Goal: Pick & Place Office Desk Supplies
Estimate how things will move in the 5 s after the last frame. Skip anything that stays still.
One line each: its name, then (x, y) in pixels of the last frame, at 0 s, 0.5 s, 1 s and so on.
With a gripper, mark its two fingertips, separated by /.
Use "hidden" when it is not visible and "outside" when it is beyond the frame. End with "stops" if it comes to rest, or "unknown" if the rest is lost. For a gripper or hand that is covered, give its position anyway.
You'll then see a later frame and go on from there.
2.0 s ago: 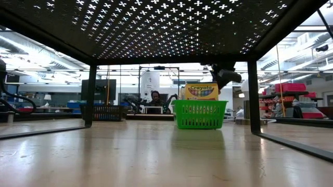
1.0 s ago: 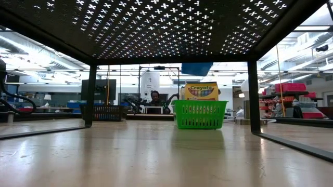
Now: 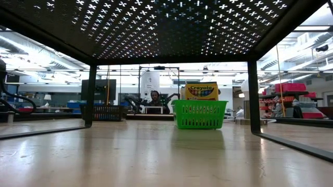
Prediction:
blue plastic basket: (183, 32) (178, 18) (168, 11) (162, 11) (161, 13) stops

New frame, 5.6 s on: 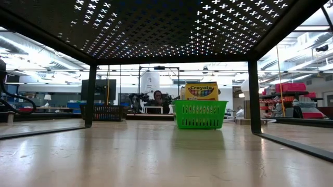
blue plastic basket: (160, 15) (160, 15) (160, 15) (167, 14) (176, 13) (180, 12) (188, 9) (202, 4) (214, 4) (224, 4) (229, 4)

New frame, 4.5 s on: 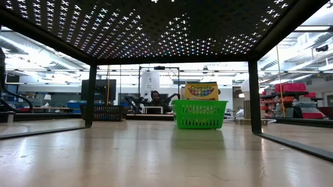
blue plastic basket: (224, 4) (229, 4) (231, 6) (232, 9) (229, 13) (221, 21) (217, 23) stops
black perforated metal shelf: (169, 57) (169, 57) (169, 57) (169, 57) (166, 59) (159, 63) (157, 64) stops

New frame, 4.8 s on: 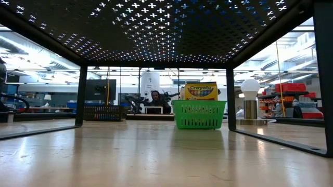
left gripper: outside outside outside (138, 71)/(143, 71) (131, 78)/(136, 76) (105, 89)/(110, 88) (96, 96)/(104, 96) (87, 104)/(97, 103) (78, 111)/(91, 111) (84, 112)/(91, 112) (90, 108)/(94, 108)

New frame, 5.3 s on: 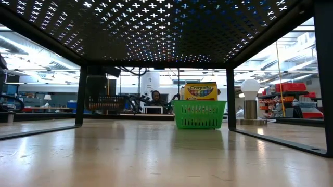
dark brown plastic basket: (105, 103) (113, 71) (118, 46) (118, 31) (112, 25) (104, 24) (95, 23) (94, 23) (97, 24) (102, 25) (105, 27)
left gripper: (94, 102)/(97, 102) (99, 70)/(103, 70) (100, 44)/(104, 44) (94, 27)/(98, 27) outside outside outside outside outside outside outside

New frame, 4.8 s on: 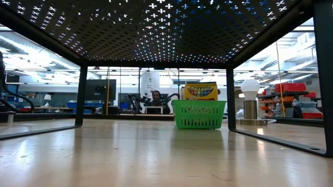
dark brown plastic basket: (105, 27) (106, 27) (106, 27) (106, 27) (106, 27) (106, 27) (108, 27) (118, 27) (128, 26) (130, 26) (131, 27)

